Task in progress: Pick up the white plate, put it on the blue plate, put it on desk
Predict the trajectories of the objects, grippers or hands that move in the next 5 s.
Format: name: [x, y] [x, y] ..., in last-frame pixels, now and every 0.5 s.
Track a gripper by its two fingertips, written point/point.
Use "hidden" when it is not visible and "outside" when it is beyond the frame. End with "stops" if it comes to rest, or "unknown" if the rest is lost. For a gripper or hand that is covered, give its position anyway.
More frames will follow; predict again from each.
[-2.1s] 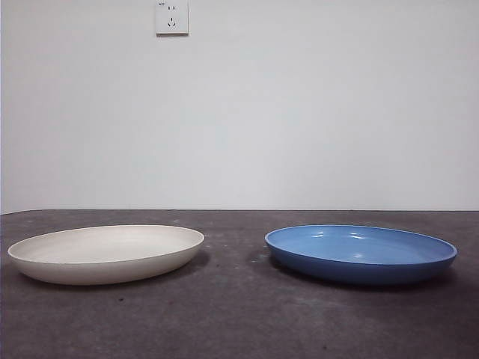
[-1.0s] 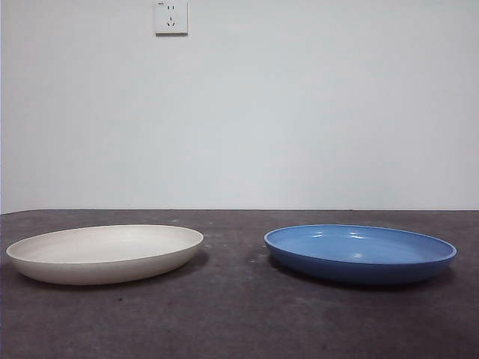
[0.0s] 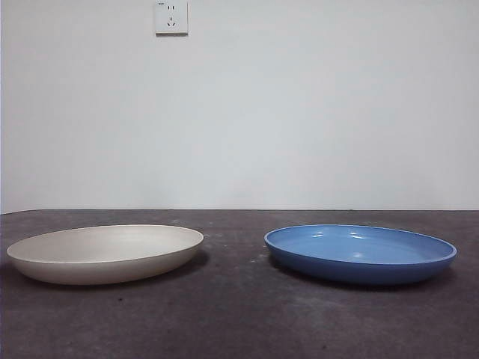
white plate: [106, 254] [106, 254] [106, 254] [106, 254] [106, 254] [106, 254] [106, 254] [106, 255] [135, 186] [228, 130] [310, 160]
left gripper: outside outside outside [45, 103]/[0, 117] [69, 190]/[4, 205] [70, 235]/[14, 247] [52, 251]/[24, 255] [43, 252]/[34, 253] [70, 179]/[63, 179] [160, 122]/[154, 122] [237, 150]/[231, 150]

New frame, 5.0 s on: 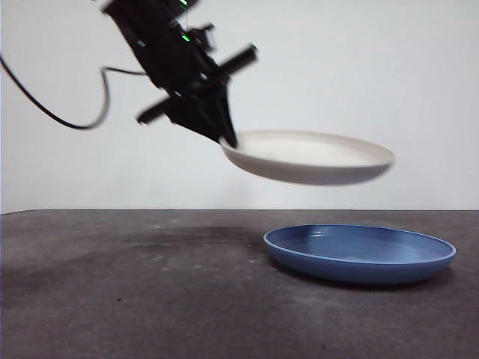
white plate: [308, 157] [347, 212] [357, 235] [359, 241] stops
left gripper: [235, 147]/[230, 148] [270, 196]/[264, 197] [283, 218]/[270, 221] [292, 188]/[256, 202] [242, 72]/[208, 92] [174, 41]/[141, 73] [161, 0]/[138, 54] stops
right gripper: outside outside outside outside outside outside outside [460, 96]/[478, 114] [427, 184]/[478, 202] [413, 230]/[468, 246] [420, 246]/[452, 257]

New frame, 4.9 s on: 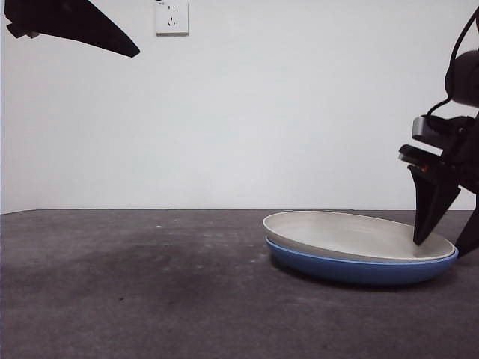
white plate: [359, 242] [358, 241] [357, 237] [340, 190] [289, 175] [244, 199] [233, 229] [233, 237] stops
blue plate: [362, 256] [361, 256] [361, 251] [343, 203] [293, 189] [247, 213] [236, 243] [235, 250] stops
right gripper: [417, 245]/[455, 257] [433, 252]/[442, 254] [430, 237]/[439, 239] [412, 193]/[421, 195] [363, 181]/[371, 183] [319, 205]/[327, 206] [307, 234]/[315, 236] [298, 238]/[325, 248] [301, 172]/[335, 187] [327, 83]/[362, 106] [373, 22]/[407, 58]

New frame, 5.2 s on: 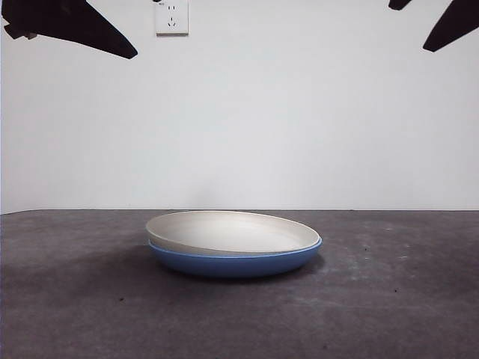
left gripper: [159, 0]/[135, 55] [157, 4]/[137, 51] [151, 23]/[146, 33] [150, 24]/[147, 31] outside outside outside outside outside outside outside
right gripper: [391, 7]/[425, 49] [392, 10]/[420, 46] [403, 24]/[408, 31] [394, 21]/[399, 28] stops

